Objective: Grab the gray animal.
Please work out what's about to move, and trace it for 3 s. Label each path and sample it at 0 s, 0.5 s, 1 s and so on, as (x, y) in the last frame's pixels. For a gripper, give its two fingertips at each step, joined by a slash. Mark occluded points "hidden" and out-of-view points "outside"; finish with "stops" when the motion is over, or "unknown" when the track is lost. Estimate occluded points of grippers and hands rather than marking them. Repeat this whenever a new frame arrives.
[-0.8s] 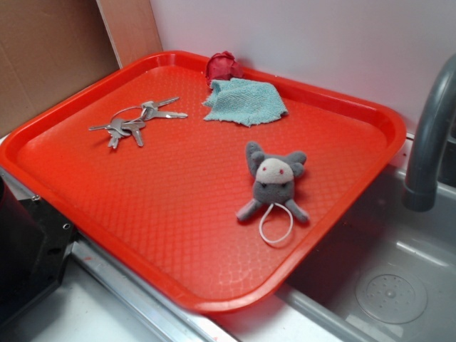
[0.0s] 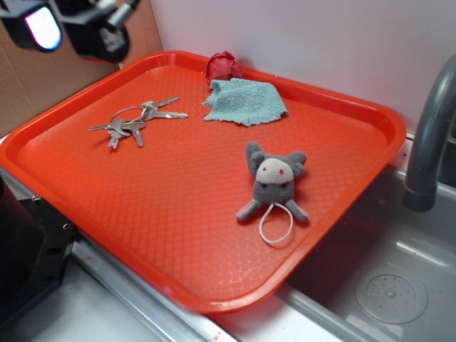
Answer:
gray plush animal: (274, 182) (274, 182) (274, 182) (274, 182) (272, 177) (228, 128) (115, 43)
black robot gripper: (48, 47)/(84, 56) (159, 107)/(206, 117) (191, 131)/(240, 142) (210, 152)/(258, 165) (249, 190)/(289, 202) (211, 145)/(238, 151) (105, 53)/(125, 57)

